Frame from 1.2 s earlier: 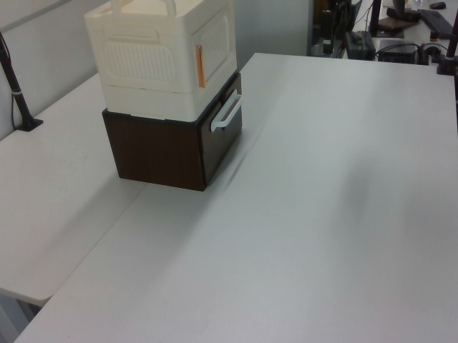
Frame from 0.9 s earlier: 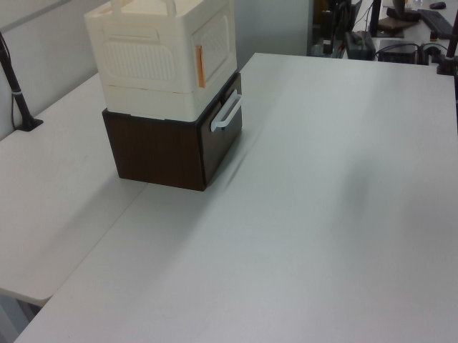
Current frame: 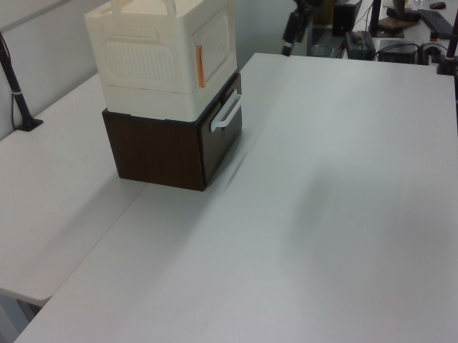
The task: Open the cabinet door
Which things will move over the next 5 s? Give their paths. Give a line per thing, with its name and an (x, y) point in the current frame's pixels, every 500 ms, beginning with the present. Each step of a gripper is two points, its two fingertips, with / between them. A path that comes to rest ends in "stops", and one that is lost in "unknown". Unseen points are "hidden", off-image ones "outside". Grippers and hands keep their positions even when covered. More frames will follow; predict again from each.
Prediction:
cream cabinet door with orange handle: (213, 49) (213, 49) (213, 49) (213, 49) (213, 49) (213, 49) (213, 49) (220, 49) (238, 48) (254, 45) (261, 43)
gripper: (296, 42)/(285, 55) (248, 39)/(237, 52) (226, 42)/(216, 56) (214, 43)/(206, 58) (207, 45)/(200, 57) (202, 56)/(198, 63) (200, 58)/(199, 61) (211, 59)/(210, 62) (261, 54)/(255, 64) (300, 22)/(291, 38) (292, 2)/(285, 13)

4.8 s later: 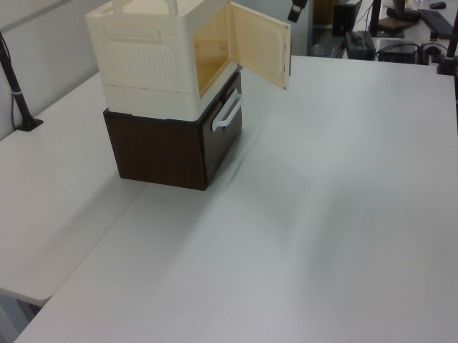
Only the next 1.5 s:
cream cabinet door with orange handle: (260, 44) (265, 42) (272, 38) (277, 27)
gripper: (299, 7)/(291, 20) (281, 15)/(275, 27) (288, 19)/(278, 31) (307, 39)/(298, 52)

